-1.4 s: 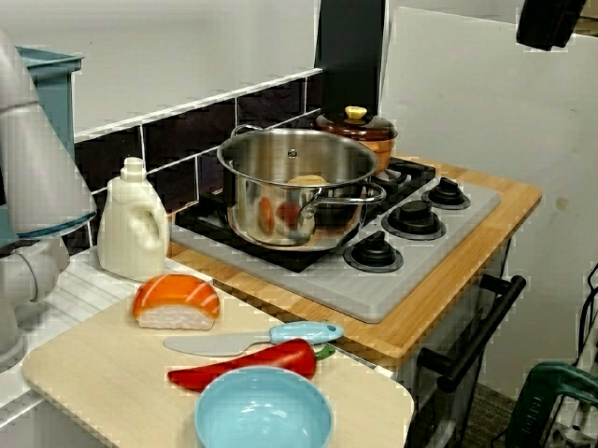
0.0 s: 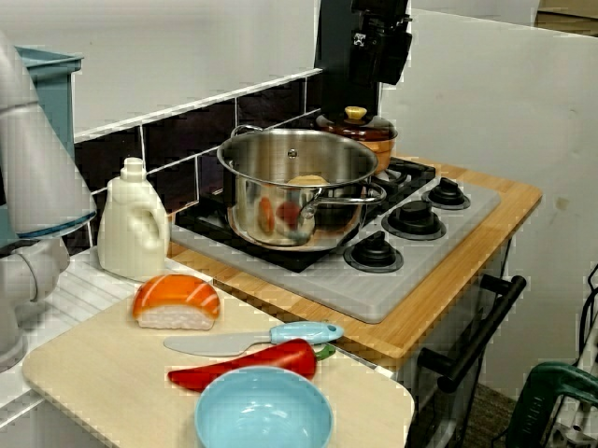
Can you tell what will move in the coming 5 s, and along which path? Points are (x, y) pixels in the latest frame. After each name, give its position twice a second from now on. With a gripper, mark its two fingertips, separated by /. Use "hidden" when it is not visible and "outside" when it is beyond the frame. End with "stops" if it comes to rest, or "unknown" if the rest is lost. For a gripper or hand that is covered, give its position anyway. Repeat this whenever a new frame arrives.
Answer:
dark glass lid with yellow knob: (356, 125) (356, 125) (356, 125) (356, 125) (356, 125) (356, 125) (355, 126) (356, 126) (361, 114) (365, 88) (368, 63)
black robot gripper: (362, 82)/(386, 82) (353, 91)/(378, 91) (344, 101)/(370, 100) (340, 108)/(366, 107) (339, 114)/(365, 113) (338, 120)/(363, 118) (341, 122)/(359, 120) (345, 124)/(357, 121) (349, 112)/(363, 109) (354, 86)/(367, 83) (359, 60)/(372, 57)

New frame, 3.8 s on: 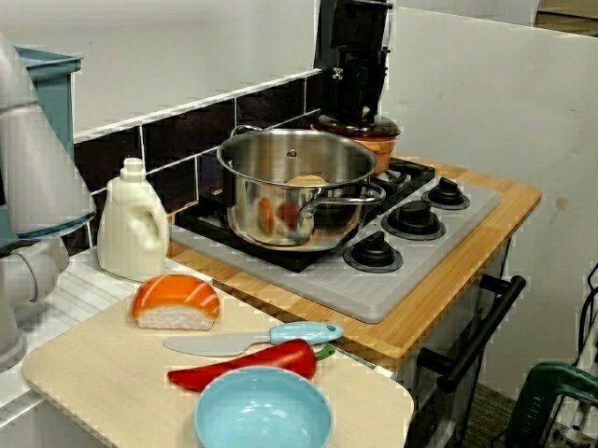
dark glass lid with yellow knob: (360, 124) (363, 98) (367, 73) (370, 47) (371, 38) (370, 32) (370, 26) (360, 26) (336, 32) (316, 41) (318, 57)
black robot gripper: (348, 122)/(361, 119) (352, 96)/(365, 94) (357, 70)/(370, 68) (362, 44)/(375, 42) (363, 34)/(375, 31) (363, 28)/(375, 25) (363, 21)/(375, 18) (353, 19)/(364, 17) (330, 24)/(342, 21) (310, 31)/(323, 28) (311, 47)/(324, 43)

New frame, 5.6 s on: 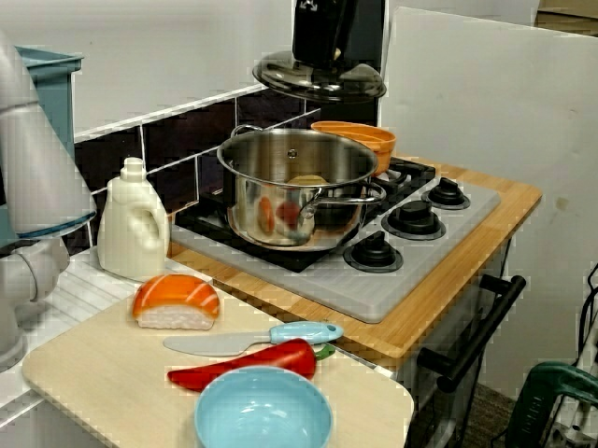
dark glass lid with yellow knob: (320, 77) (346, 82) (372, 87) (392, 101) (409, 122) (422, 140) (417, 150) (413, 160) (413, 167) (415, 174) (416, 180)
black robot gripper: (312, 65)/(325, 62) (339, 71)/(352, 68) (365, 77)/(378, 74) (386, 92)/(399, 89) (403, 112)/(415, 109) (416, 131)/(428, 128) (411, 141)/(423, 139) (406, 152)/(419, 149) (405, 159)/(418, 156) (405, 165)/(418, 162) (405, 171)/(418, 168)

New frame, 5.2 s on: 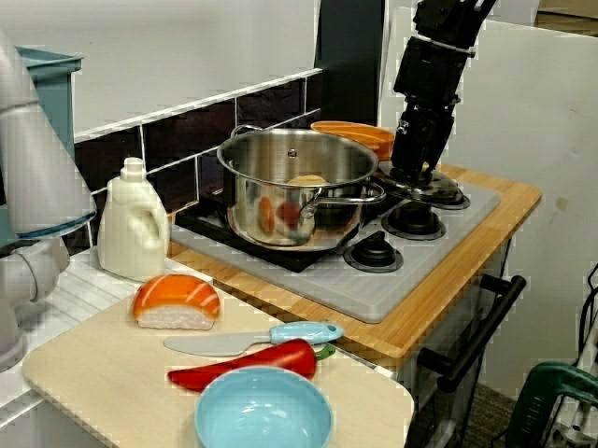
dark glass lid with yellow knob: (417, 183) (412, 186) (408, 188) (416, 200) (431, 218) (443, 232) stops
black robot gripper: (405, 174)/(419, 171) (401, 176)/(415, 173) (397, 179)/(411, 175) (395, 180)/(412, 176) (393, 180)/(417, 175) (393, 173)/(421, 167) (397, 137)/(425, 132) (391, 121)/(420, 116) (378, 116)/(409, 113) (371, 115)/(403, 113) (368, 117)/(401, 116)

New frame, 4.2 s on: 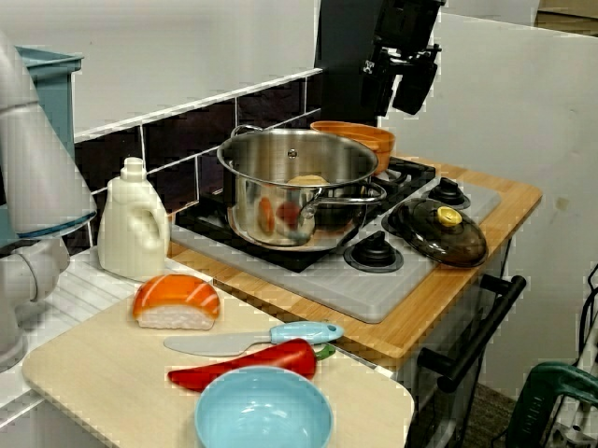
orange pot: (353, 149) (353, 149) (353, 149) (353, 149) (353, 149) (353, 149) (353, 149) (353, 149) (350, 149) (351, 143) (354, 134)
black robot gripper: (373, 115)/(405, 112) (370, 116)/(402, 114) (367, 117)/(400, 117) (362, 120)/(396, 121) (356, 124)/(391, 126) (357, 131)/(392, 134) (358, 139)/(393, 142) (360, 144)/(392, 148) (367, 143)/(386, 145) (372, 137)/(386, 138) (377, 127)/(390, 128)

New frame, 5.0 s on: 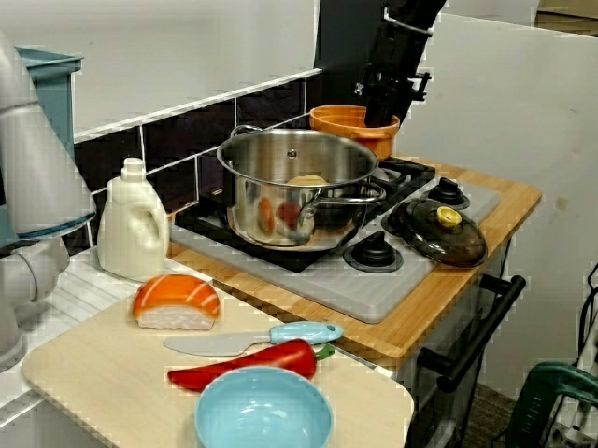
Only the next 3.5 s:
orange pot: (354, 134) (364, 134) (374, 134) (375, 135) (371, 137) (367, 139) (364, 142) (364, 147)
black robot gripper: (377, 127)/(390, 128) (386, 127)/(399, 127) (396, 127)/(409, 126) (397, 128)/(410, 127) (393, 130)/(406, 129) (389, 132)/(402, 131) (383, 135)/(401, 133) (375, 138)/(405, 137)

